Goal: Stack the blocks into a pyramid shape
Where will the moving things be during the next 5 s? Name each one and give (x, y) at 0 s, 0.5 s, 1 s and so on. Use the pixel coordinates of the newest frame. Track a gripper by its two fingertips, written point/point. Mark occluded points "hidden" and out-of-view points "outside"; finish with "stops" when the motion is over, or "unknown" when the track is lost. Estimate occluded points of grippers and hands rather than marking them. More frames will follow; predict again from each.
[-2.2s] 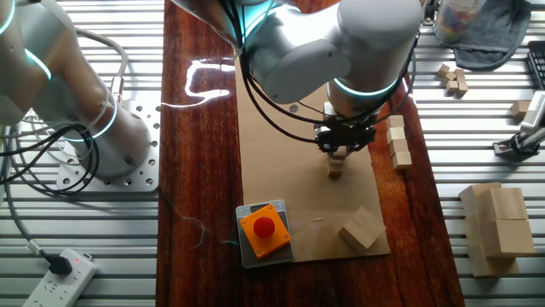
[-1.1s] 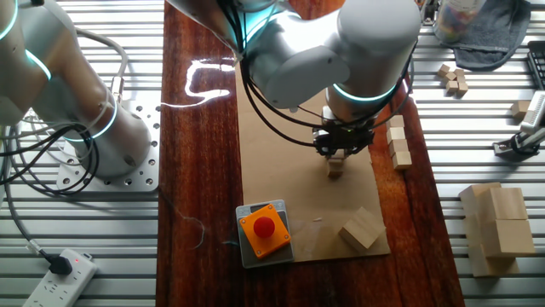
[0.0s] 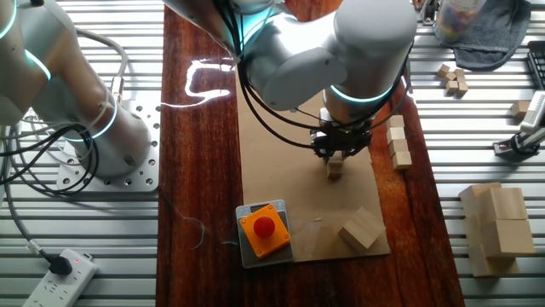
gripper: (328, 157)/(340, 157) (327, 158)/(341, 157) (322, 158)/(347, 156) (322, 157)/(348, 155) (324, 151)/(350, 150) (334, 150)/(360, 148) (357, 152)/(384, 151) (386, 159)/(413, 158) (391, 160)/(417, 159) (390, 160)/(416, 159) (387, 163)/(412, 161)

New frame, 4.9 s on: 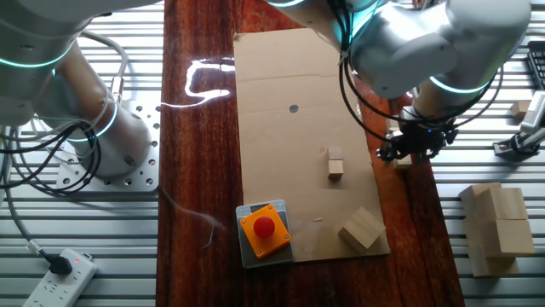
small pale wooden cube: (402, 160) (401, 160) (398, 160) (393, 155) (371, 146) (355, 142) (346, 139) stops
gripper: (387, 163)/(413, 161) (386, 163)/(406, 163) (391, 164)/(403, 164) (388, 156)/(400, 156) (366, 149)/(378, 150) (345, 144)/(357, 144) (340, 141)/(352, 142) stops

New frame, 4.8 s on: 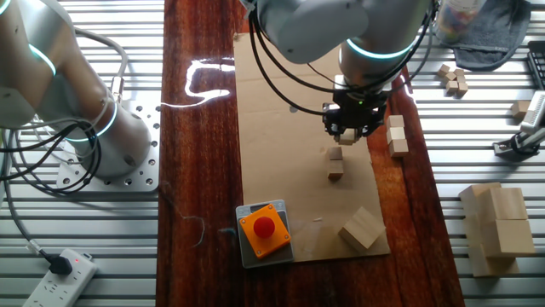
small pale wooden cube: (347, 136) (347, 136) (347, 136) (347, 136) (336, 133) (335, 134) (333, 136) (334, 138) (335, 140) stops
gripper: (340, 138)/(352, 139) (340, 138)/(352, 139) (340, 139)/(352, 139) (340, 139)/(351, 139) (329, 136)/(341, 137) (328, 136)/(339, 137) (327, 139)/(339, 139) (328, 141)/(339, 141) stops

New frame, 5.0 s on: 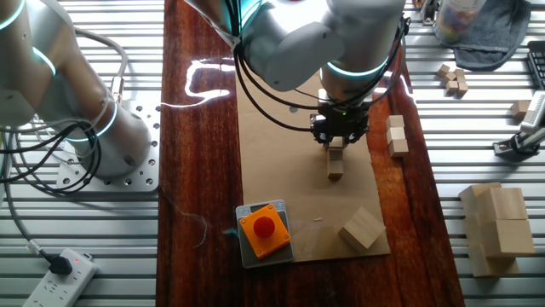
gripper: (329, 145)/(341, 145) (329, 146)/(341, 145) (329, 146)/(341, 145) (328, 146)/(342, 146) (327, 146)/(344, 146) (325, 146)/(342, 146) (322, 146)/(339, 145) (322, 146)/(339, 145) (319, 146)/(344, 145) (320, 142)/(346, 141) (334, 137)/(361, 137)

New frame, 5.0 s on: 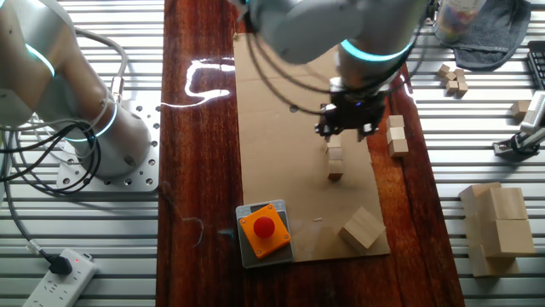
gripper: (329, 139)/(356, 138) (351, 138)/(378, 138) (377, 141)/(403, 141) (379, 144)/(405, 144) (380, 145)/(406, 144) (381, 145)/(407, 144) (380, 146)/(407, 144) (381, 147)/(407, 144) (380, 148)/(407, 146) (380, 150)/(406, 148) (385, 151)/(401, 149)

